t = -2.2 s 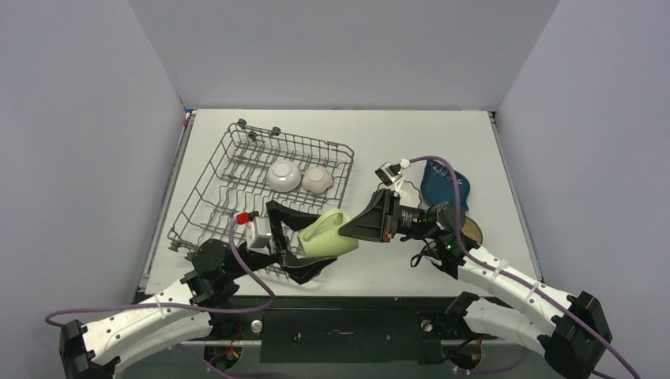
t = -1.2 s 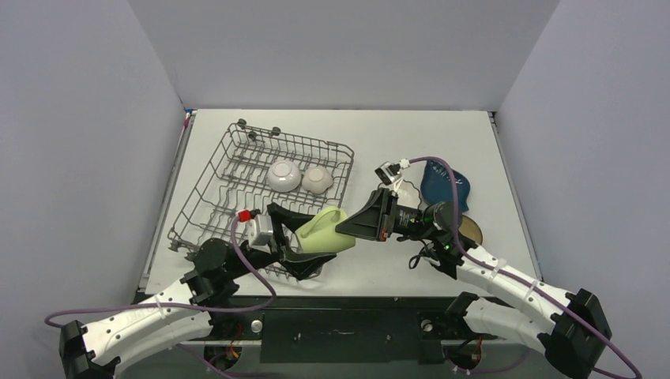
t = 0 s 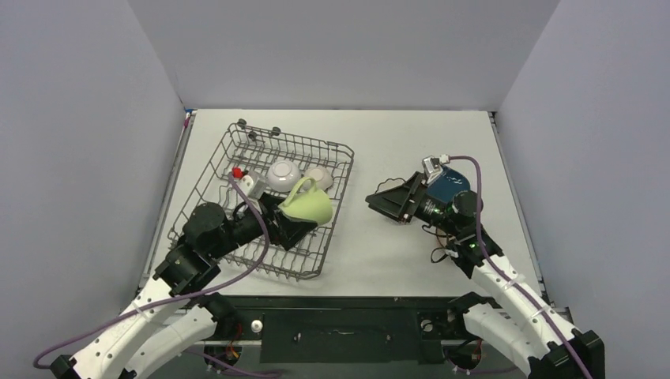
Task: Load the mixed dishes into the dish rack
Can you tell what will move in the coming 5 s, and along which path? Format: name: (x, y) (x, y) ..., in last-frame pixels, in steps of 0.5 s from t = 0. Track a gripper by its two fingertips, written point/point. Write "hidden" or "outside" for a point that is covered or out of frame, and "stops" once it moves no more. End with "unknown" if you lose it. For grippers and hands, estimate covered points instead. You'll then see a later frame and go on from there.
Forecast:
green mug: (308, 204) (297, 213) (291, 224) (292, 237) stops
robot's left gripper: (299, 204)/(315, 220) (277, 216)/(301, 223) (276, 230)/(301, 234) (278, 240)/(303, 244) (279, 243)/(303, 247) (279, 242)/(303, 247) (277, 241)/(305, 247) (276, 233)/(305, 240) (265, 205)/(297, 212) (251, 197)/(281, 201) (251, 199)/(282, 203)
robot's right gripper: (367, 197)/(370, 202) (383, 206)/(392, 215) (383, 211)/(393, 219) (383, 212)/(393, 220) (383, 212)/(393, 220) (384, 212)/(393, 220) (384, 212)/(393, 220) (384, 212)/(394, 220) (395, 211)/(411, 218) (446, 211)/(464, 221) (437, 225)/(453, 229)

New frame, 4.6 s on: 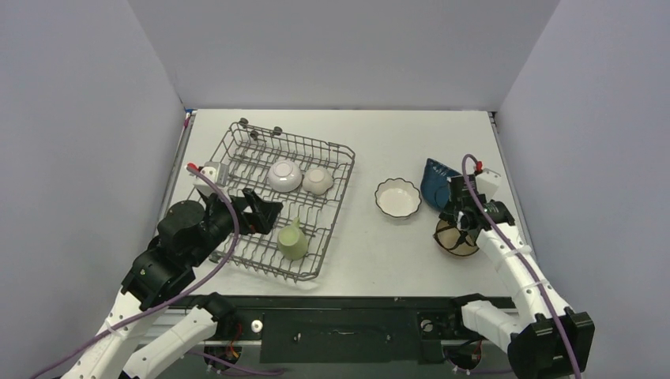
brown bowl: (457, 236) (457, 236) (457, 236) (456, 236) (448, 228) (410, 227) (371, 230) (370, 233) (367, 231) (363, 231) (360, 231)
robot's left gripper: (251, 198)/(281, 202) (251, 201)/(281, 205) (249, 201)/(279, 206) (249, 201)/(280, 206) (256, 202)/(284, 205) (299, 207)/(322, 203) (342, 220)/(356, 206) (352, 232)/(368, 218) stops
robot's right gripper: (451, 217)/(466, 224) (438, 227)/(451, 230) (433, 232)/(442, 234) (436, 233)/(438, 233) (431, 220)/(434, 221) (386, 227)/(389, 226) (358, 246)/(360, 244) (360, 250)/(362, 247) (358, 249)/(360, 246) (354, 247)/(355, 244) (352, 247)/(354, 244)

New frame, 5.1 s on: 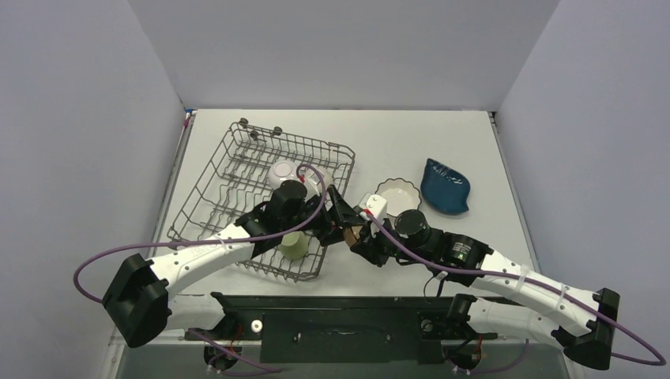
green mug: (292, 242) (292, 242) (292, 242) (292, 242) (292, 242) (292, 242) (292, 242) (292, 242) (292, 242) (295, 240) (303, 233)
brown bowl: (359, 230) (356, 229) (348, 225) (328, 216) (282, 212) (242, 214) (234, 220) (239, 222) (242, 223) (245, 224) (251, 227)
robot's left gripper: (352, 236)/(366, 222) (349, 234)/(362, 223) (341, 231)/(353, 222) (317, 221)/(329, 212) (261, 211)/(283, 206) (225, 207)/(251, 205) (219, 211)/(244, 213) (225, 213)/(249, 217) (232, 213)/(254, 218) (233, 213)/(257, 219) (238, 214)/(269, 220)
robot's right gripper: (351, 247)/(353, 244) (349, 246)/(351, 243) (340, 238)/(345, 230) (333, 235)/(343, 220) (361, 205)/(375, 193) (375, 207)/(389, 197) (378, 212)/(392, 202) (378, 215)/(392, 205) (376, 219)/(388, 209) stops

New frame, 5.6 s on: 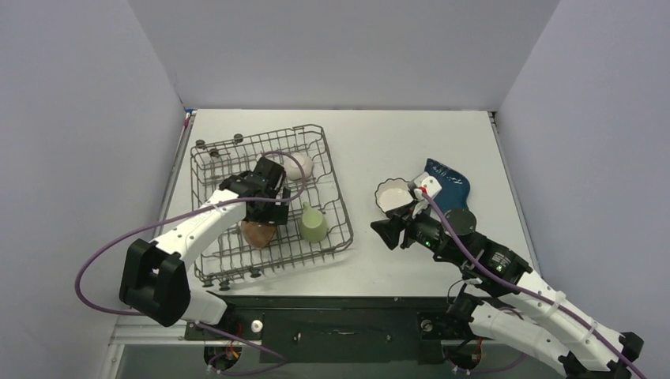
green mug: (313, 224) (319, 211) (319, 196) (313, 179) (309, 173) stops
brown bowl: (259, 230) (263, 220) (272, 220) (282, 219) (287, 217) (289, 221) (300, 224) stops
round white bowl: (267, 175) (254, 179) (246, 184) (236, 194) (232, 199) (231, 197) stops
small cream bowl: (298, 165) (285, 161) (269, 162) (247, 169) (238, 174) stops
robot's left gripper: (247, 218)/(279, 222) (255, 209)/(286, 212) (263, 208)/(294, 212) (272, 208)/(303, 213) (274, 209)/(304, 214) (273, 212)/(303, 218) (284, 205)/(315, 210) (287, 202)/(319, 206) (262, 187)/(297, 186) (244, 192)/(279, 192) (245, 199)/(278, 201)
robot's right gripper: (372, 222)/(385, 212) (371, 221)/(384, 212) (368, 212)/(383, 208) (351, 211)/(365, 212) (337, 222)/(342, 223) (333, 224)/(337, 225) (330, 225)/(334, 226) (328, 227)/(332, 228) (330, 220)/(342, 220) (384, 198)/(400, 201) (431, 203)/(446, 211)

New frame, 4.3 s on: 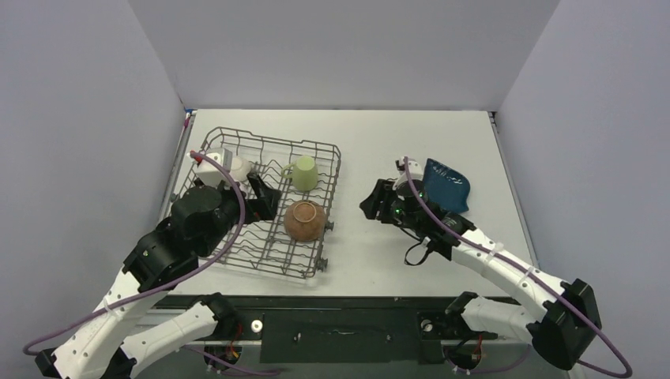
blue shell-shaped plate: (445, 187) (445, 187) (445, 187) (445, 187) (445, 187) (442, 184) (441, 174) (436, 161) (393, 144) (323, 152) (285, 166)
robot's left gripper: (245, 192)/(280, 191) (243, 197)/(277, 198) (250, 203)/(283, 206) (259, 205)/(289, 211) (272, 205)/(299, 214) (276, 205)/(303, 215) (273, 206)/(301, 215) (258, 202)/(288, 209) (208, 195)/(239, 196) (170, 196)/(199, 196) (169, 201)/(198, 200)
robot's right gripper: (363, 204)/(378, 205) (429, 198)/(444, 206) (424, 207)/(440, 215) (467, 199)/(477, 211) (471, 189)/(477, 198) (460, 181)/(463, 186) (459, 181)/(460, 182) (461, 169)/(463, 171) (420, 140)/(423, 141) (343, 134)/(347, 133) (297, 144)/(299, 142)

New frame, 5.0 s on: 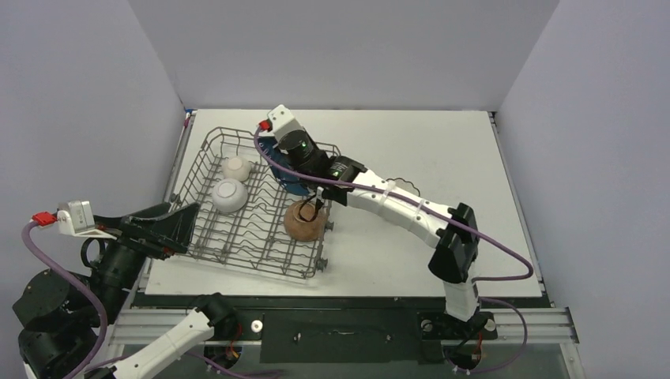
blue shell-shaped plate: (286, 165) (273, 176) (265, 183) (266, 188) (265, 189) stops
robot's left gripper: (169, 201)/(198, 200) (168, 204)/(198, 204) (165, 206)/(193, 207) (165, 207)/(194, 207) (165, 207)/(193, 207) (166, 207)/(194, 207) (168, 207)/(197, 207) (170, 207)/(198, 208) (172, 207)/(200, 208) (173, 207)/(201, 208) (180, 208)/(208, 208)
robot's right gripper: (300, 144)/(303, 142) (273, 148)/(275, 145) (255, 162)/(256, 159) (252, 169)/(253, 166) (250, 169)/(251, 166) (259, 177)/(260, 174) (263, 180)/(263, 176) (260, 187)/(263, 172) (259, 193)/(266, 166) (258, 191)/(268, 163) (271, 168)/(293, 140)

